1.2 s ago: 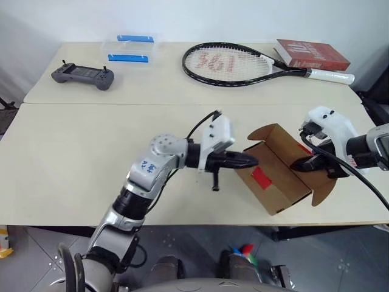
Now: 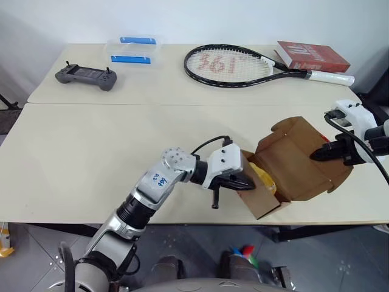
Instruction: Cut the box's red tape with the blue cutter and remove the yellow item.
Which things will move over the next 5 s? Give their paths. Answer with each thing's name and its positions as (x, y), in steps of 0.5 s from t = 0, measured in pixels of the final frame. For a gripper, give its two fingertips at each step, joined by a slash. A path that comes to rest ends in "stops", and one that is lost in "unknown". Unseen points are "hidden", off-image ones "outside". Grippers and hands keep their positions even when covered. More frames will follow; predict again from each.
brown cardboard box: (291, 167) (277, 164) (266, 163) (260, 163) (266, 165) (266, 165) (267, 162) (265, 158) (259, 158) (252, 159) (249, 159)
yellow plush toy: (260, 179) (246, 175) (235, 173) (229, 172) (235, 173) (234, 174) (237, 169) (232, 153) (178, 148) (125, 142) (89, 139)
left gripper: (254, 184)/(255, 187) (215, 179)/(217, 185) (171, 175)/(176, 190) (135, 167)/(143, 190) (167, 152)/(174, 178) (232, 156)/(233, 182) (239, 160)/(238, 174) (230, 148)/(232, 152) (169, 150)/(179, 157) (108, 153)/(125, 162) (62, 164)/(83, 176)
right gripper: (311, 155)/(309, 158) (307, 145)/(304, 153) (312, 121)/(303, 139) (308, 112)/(297, 141) (292, 147)/(288, 187) (313, 155)/(301, 194) (313, 159)/(296, 197) (310, 156)/(292, 192) (287, 151)/(274, 186) (264, 145)/(255, 181) (255, 145)/(250, 179)

